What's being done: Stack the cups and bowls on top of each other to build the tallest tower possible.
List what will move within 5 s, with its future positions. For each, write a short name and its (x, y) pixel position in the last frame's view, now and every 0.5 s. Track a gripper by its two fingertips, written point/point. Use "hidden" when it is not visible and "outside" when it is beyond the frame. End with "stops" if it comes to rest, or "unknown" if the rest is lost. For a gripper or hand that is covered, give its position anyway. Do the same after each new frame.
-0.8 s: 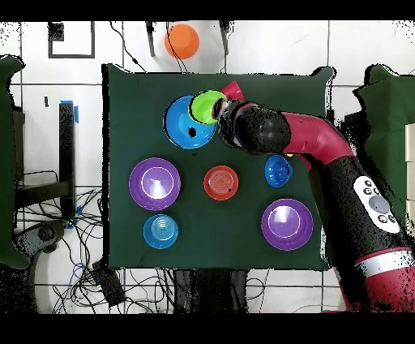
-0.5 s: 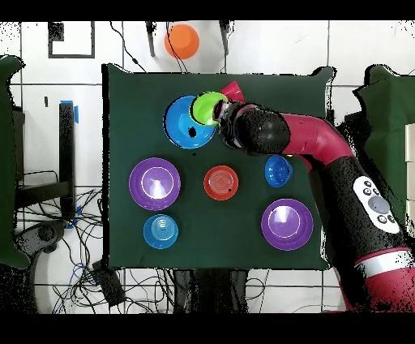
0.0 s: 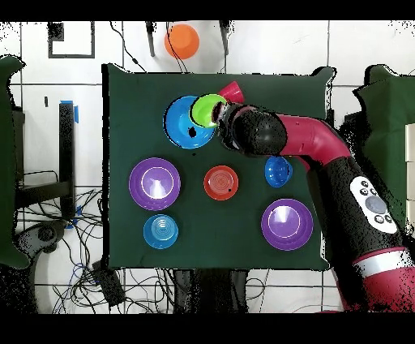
green bowl: (209, 110) (204, 112) (204, 115) (207, 118) (209, 121) (204, 122) (199, 121) (198, 122) (203, 123) (209, 123) (210, 123)
large blue bowl: (190, 122) (190, 122) (190, 122) (193, 124) (197, 128) (206, 123) (205, 116) (206, 116) (210, 116) (215, 116) (215, 116)
gripper: (226, 108)/(226, 108) (221, 109)/(221, 109) (218, 112)/(218, 112) (222, 115)/(222, 115) (225, 117)/(225, 117) (221, 119)/(221, 119) (216, 117)/(216, 117) (216, 118)/(216, 118) (220, 118)/(220, 118) (226, 121)/(226, 121) (227, 122)/(227, 122)

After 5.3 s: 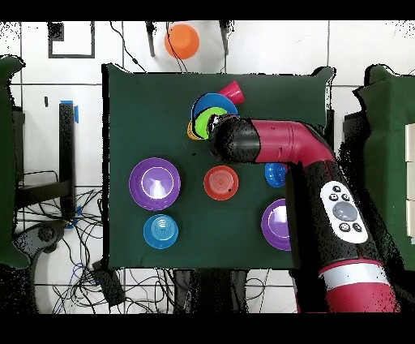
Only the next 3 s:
green bowl: (210, 123) (211, 123) (212, 123) (213, 123) (213, 123) (222, 123) (241, 123)
large blue bowl: (215, 116) (215, 116) (216, 116) (217, 116) (217, 116) (223, 117) (236, 120)
pink cup: (230, 95) (230, 95) (230, 94) (230, 94) (230, 94) (228, 89) (221, 78)
gripper: (227, 121)/(227, 121) (228, 122)/(228, 122) (229, 122)/(229, 122) (229, 122)/(229, 122) (229, 122)/(229, 122) (223, 120)/(235, 123) (222, 120)/(236, 123)

